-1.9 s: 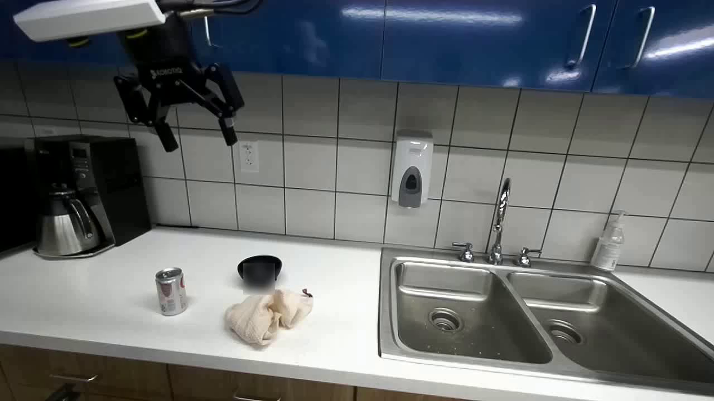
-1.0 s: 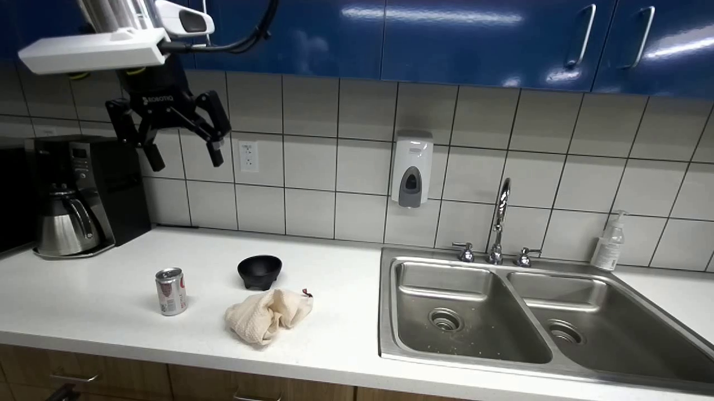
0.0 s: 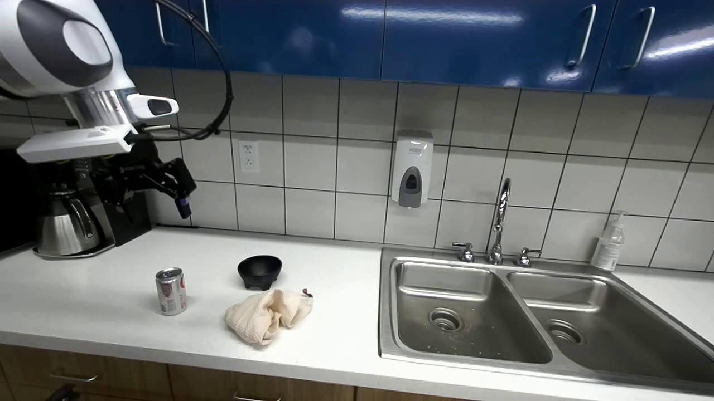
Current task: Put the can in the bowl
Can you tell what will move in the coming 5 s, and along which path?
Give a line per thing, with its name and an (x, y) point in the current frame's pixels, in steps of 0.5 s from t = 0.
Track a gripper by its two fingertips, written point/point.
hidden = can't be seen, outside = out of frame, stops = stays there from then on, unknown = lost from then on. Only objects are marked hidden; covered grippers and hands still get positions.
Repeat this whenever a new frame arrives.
gripper: (187, 215)/(139, 222) (176, 244)/(131, 249) (173, 259)/(131, 262) (177, 267)/(139, 270) (185, 273)/(149, 277) (186, 276)/(151, 280) (187, 280)/(153, 286) (188, 282)/(154, 287) (188, 282)/(154, 287) (187, 284)/(153, 289) (187, 288)/(154, 291)

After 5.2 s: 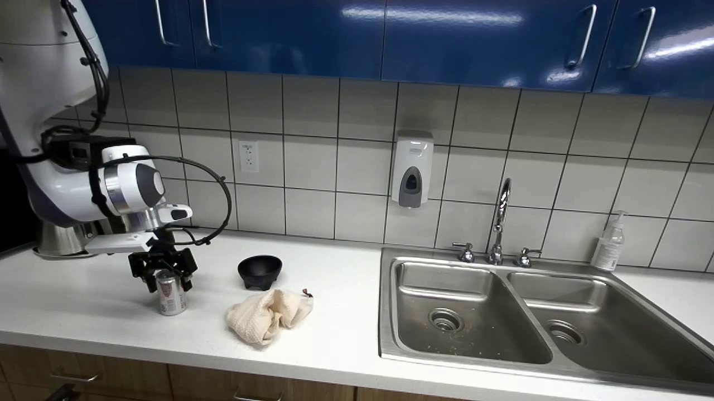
silver soda can: (171, 292) (171, 290) (183, 279) (208, 260) (228, 249) (244, 249) (257, 256) (264, 260) stops
gripper: (188, 289)/(155, 291) (185, 291)/(161, 293) (192, 282)/(172, 281) (222, 260)/(204, 258) (237, 249)/(220, 248) (254, 248)/(238, 248) (267, 258)/(253, 257) (274, 264)/(259, 263) (274, 265)/(257, 263) (274, 261)/(254, 259) (266, 250)/(245, 247)

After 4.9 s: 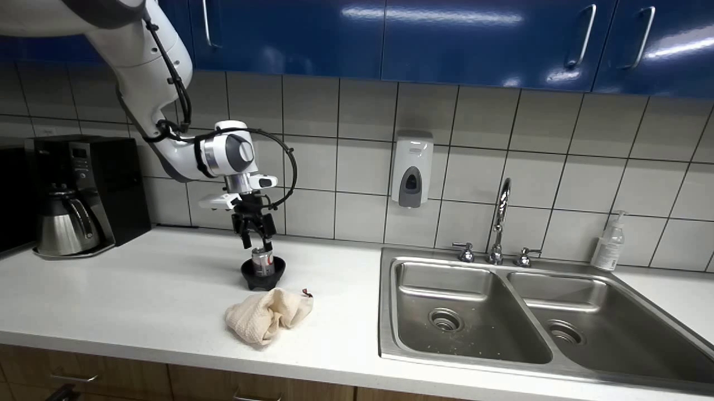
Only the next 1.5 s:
gripper: (270, 251)/(249, 249) (255, 258)/(232, 256) (239, 272)/(214, 270) (230, 277)/(204, 274)

